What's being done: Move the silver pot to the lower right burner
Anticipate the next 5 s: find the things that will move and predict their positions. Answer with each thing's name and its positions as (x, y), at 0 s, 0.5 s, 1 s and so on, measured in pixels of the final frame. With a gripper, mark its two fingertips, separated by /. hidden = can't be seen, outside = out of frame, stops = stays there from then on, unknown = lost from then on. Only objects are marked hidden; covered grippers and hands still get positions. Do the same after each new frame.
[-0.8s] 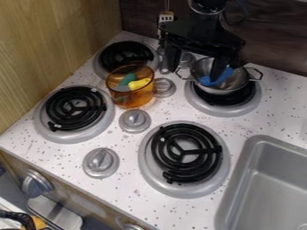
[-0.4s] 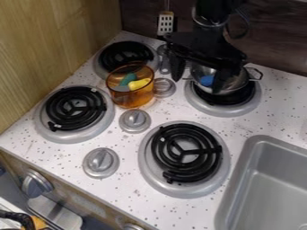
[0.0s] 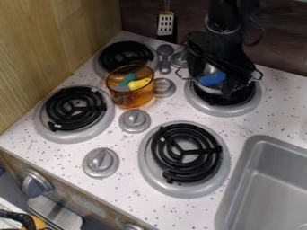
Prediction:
silver pot: (219, 75) (219, 75) (219, 75) (219, 75) (219, 75) (222, 75) (224, 75) (222, 80) (218, 88) (213, 97) (206, 109)
blue-handled fork: (224, 73) (224, 73) (224, 73) (224, 73) (224, 73) (226, 73) (228, 73) (226, 77) (221, 84) (217, 91) (211, 100)
black robot gripper: (194, 78)/(226, 97) (207, 81)/(227, 103) (216, 84)/(227, 107) (230, 79)/(235, 104) (233, 81)/(236, 104) (230, 84)/(232, 100) (227, 87)/(229, 97) (225, 93)/(227, 100) (223, 102)/(226, 109) (222, 111)/(224, 117) (220, 121)/(223, 128)

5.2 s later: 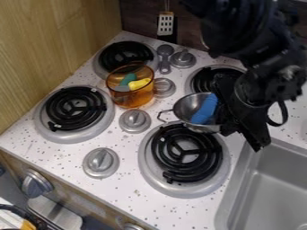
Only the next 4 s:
silver pot: (203, 113) (198, 131) (193, 140) (189, 144) stops
blue-handled fork: (209, 103) (199, 120) (193, 128) (189, 132) stops
black robot gripper: (219, 126)/(223, 132) (214, 143)/(219, 150) (210, 151)/(217, 160) (206, 155)/(219, 166) (202, 148)/(233, 170) (188, 136)/(226, 159) (168, 118)/(205, 139) (148, 101)/(184, 118) (126, 89)/(161, 104)

